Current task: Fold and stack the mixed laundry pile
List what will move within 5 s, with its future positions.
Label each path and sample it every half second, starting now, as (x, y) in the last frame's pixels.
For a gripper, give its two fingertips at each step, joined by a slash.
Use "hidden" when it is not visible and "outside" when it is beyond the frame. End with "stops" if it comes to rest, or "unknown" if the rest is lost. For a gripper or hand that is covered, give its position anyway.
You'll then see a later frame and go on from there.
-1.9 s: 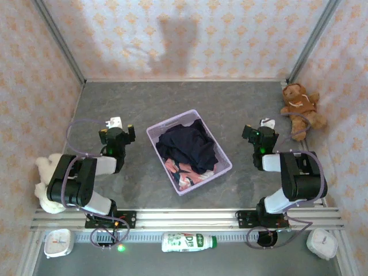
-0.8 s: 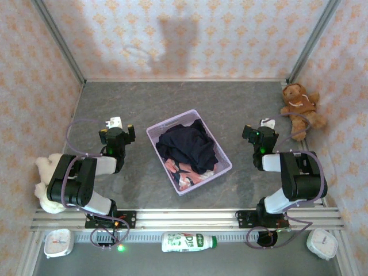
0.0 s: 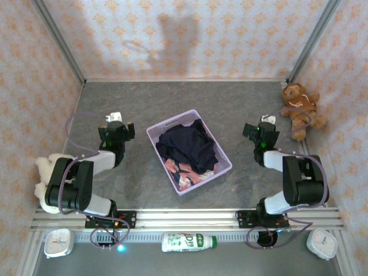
purple plastic laundry basket: (189, 152) (189, 152) (189, 152) (189, 152) (174, 140) (168, 136) (167, 135) (165, 129) (151, 122) (131, 117) (124, 117)
navy T-shirt: (189, 146) (189, 146) (189, 146) (189, 146) (172, 133) (166, 128) (166, 127) (164, 122) (151, 116) (132, 113) (127, 110)
pink floral garment: (190, 169) (190, 169) (190, 169) (190, 169) (183, 153) (180, 147) (180, 146) (170, 142) (150, 134) (129, 128) (123, 126)
robot's left gripper: (102, 128)/(123, 125) (100, 118)/(122, 110) (114, 137)/(134, 127) (127, 139)/(147, 130) (128, 132)/(149, 123) (131, 148)/(150, 139) (143, 159)/(156, 149) (145, 145)/(146, 145) (112, 122)/(113, 122) (84, 112)/(92, 112) (113, 115)/(128, 111)
robot's right gripper: (261, 123)/(279, 132) (273, 100)/(289, 115) (248, 144)/(262, 158) (231, 158)/(240, 167) (218, 132)/(224, 138) (208, 105)/(219, 114) (222, 112)/(241, 120) (228, 116)/(247, 123) (229, 117)/(248, 123) (230, 111)/(250, 118) (228, 115)/(247, 122)

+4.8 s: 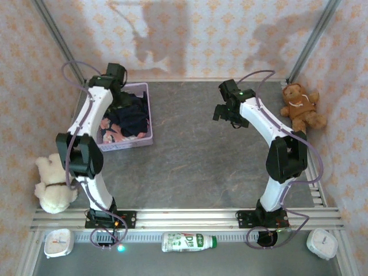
purple plastic laundry basket: (124, 117) (124, 117) (124, 117) (124, 117) (124, 117) (124, 117) (123, 116) (122, 114) (121, 112) (121, 110) (121, 109)
navy T-shirt: (127, 113) (127, 105) (136, 96) (172, 100) (188, 118) (191, 120) (191, 119) (190, 119) (196, 120) (210, 123) (219, 125)
pink floral garment: (123, 126) (123, 126) (123, 126) (123, 126) (123, 126) (123, 126) (122, 125) (120, 123) (118, 120) (116, 118) (115, 116)
robot's left gripper: (103, 109)/(118, 107) (121, 121)/(122, 121) (133, 71)/(134, 71) (190, 73)/(190, 73) (208, 112)/(224, 110) (166, 133)/(176, 131) (153, 133)/(156, 132) (148, 133)/(151, 132) (140, 136)/(145, 134) (134, 135)/(143, 133) (168, 138)/(179, 137)
robot's right gripper: (229, 113)/(248, 119) (231, 119)/(250, 126) (241, 115)/(261, 123) (254, 113)/(274, 122) (262, 119)/(281, 130) (229, 132)/(240, 141) (247, 124)/(247, 124) (222, 126)/(230, 134) (250, 124)/(250, 124) (269, 132)/(269, 132) (265, 139)/(265, 139)

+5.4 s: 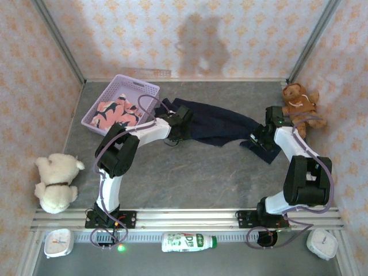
navy T-shirt: (219, 125) (219, 125) (217, 104) (223, 97) (210, 113) (212, 128) (212, 129) (212, 129) (213, 129) stops
robot's left gripper: (175, 134)/(182, 134) (177, 122)/(178, 122) (171, 43)/(171, 43) (152, 43)/(152, 43) (152, 44)/(152, 44) (162, 70)/(175, 66) (174, 107)/(187, 106) (172, 134)/(182, 134) (171, 134)/(181, 133) (169, 133)/(182, 132) (163, 112)/(174, 113)
robot's right gripper: (264, 140)/(264, 140) (265, 137)/(265, 137) (285, 59)/(285, 59) (302, 58)/(302, 58) (314, 47)/(314, 47) (272, 65)/(281, 77) (261, 120)/(273, 130) (248, 135)/(255, 143) (265, 140)/(265, 140) (286, 134)/(292, 140) (256, 138)/(262, 145)

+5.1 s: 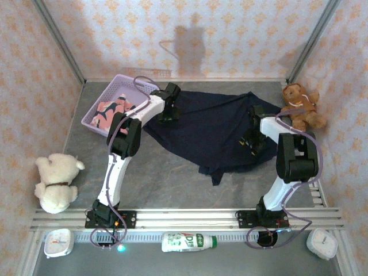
purple plastic laundry basket: (121, 109) (121, 109) (121, 109) (121, 109) (121, 109) (121, 109) (121, 109) (121, 109) (121, 109) (117, 108) (106, 106)
navy T-shirt: (215, 129) (216, 121) (212, 117) (212, 116) (214, 118) (215, 119) (214, 120) (214, 122) (213, 128) (213, 131) (213, 131)
pink floral garment: (115, 116) (115, 116) (115, 116) (115, 116) (115, 116) (115, 116) (115, 116) (115, 116) (115, 116) (112, 116) (102, 114)
robot's left gripper: (161, 118)/(171, 118) (155, 126)/(163, 126) (158, 119)/(167, 118) (157, 120)/(167, 119) (156, 119)/(166, 118) (155, 119)/(166, 118) (147, 124)/(158, 124) (149, 137)/(155, 136) (143, 138)/(155, 138) (153, 115)/(164, 115) (134, 114)/(145, 112)
robot's right gripper: (253, 142)/(261, 150) (247, 110)/(255, 117) (255, 128)/(264, 133) (249, 137)/(256, 142) (263, 143)/(263, 143) (281, 141)/(287, 146) (242, 134)/(250, 139) (241, 153)/(246, 156) (235, 141)/(244, 146) (242, 117)/(250, 122) (253, 116)/(261, 122)

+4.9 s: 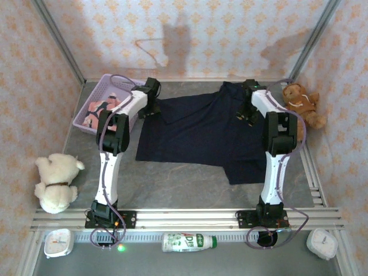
purple plastic laundry basket: (111, 106) (101, 106) stops
navy T-shirt: (213, 131) (213, 131) (210, 128) (207, 125) (205, 123) (204, 123) (204, 123) (205, 124) (204, 123) (204, 123) (206, 116)
pink floral garment: (106, 114) (97, 114) stops
robot's left gripper: (139, 114)/(150, 113) (143, 116)/(153, 113) (151, 112)/(159, 109) (138, 110)/(147, 107) (137, 111)/(155, 106) (145, 129)/(164, 125) (143, 133)/(163, 128) (126, 144)/(146, 138) (125, 161)/(136, 157) (133, 154)/(133, 154) (135, 125)/(135, 125)
robot's right gripper: (250, 116)/(258, 122) (256, 114)/(264, 119) (260, 115)/(267, 120) (252, 103)/(260, 110) (261, 113)/(272, 121) (257, 159)/(267, 166) (259, 169)/(266, 176) (263, 168)/(263, 168) (261, 159)/(261, 159) (261, 157)/(261, 157) (259, 123)/(259, 123)

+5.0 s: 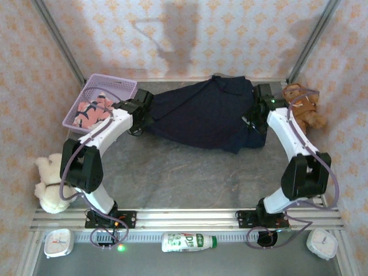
navy T-shirt: (206, 116) (204, 112) (204, 111) (204, 110) (203, 113) (198, 125) stops
robot's left gripper: (135, 125)/(135, 124) (135, 118)/(135, 118) (129, 121)/(139, 118) (148, 123)/(154, 121) (143, 129)/(149, 127) (134, 141)/(140, 139) (132, 142)/(139, 140) (132, 142)/(139, 140) (133, 142)/(139, 140) (128, 143)/(140, 140) (137, 141)/(149, 139)
robot's right gripper: (259, 122)/(259, 122) (257, 105)/(257, 105) (246, 93)/(253, 100) (250, 118)/(257, 123) (253, 125)/(258, 129) (249, 145)/(255, 150) (263, 141)/(270, 145) (262, 145)/(262, 145) (266, 131)/(266, 131) (268, 128)/(273, 131) (258, 145)/(262, 149)

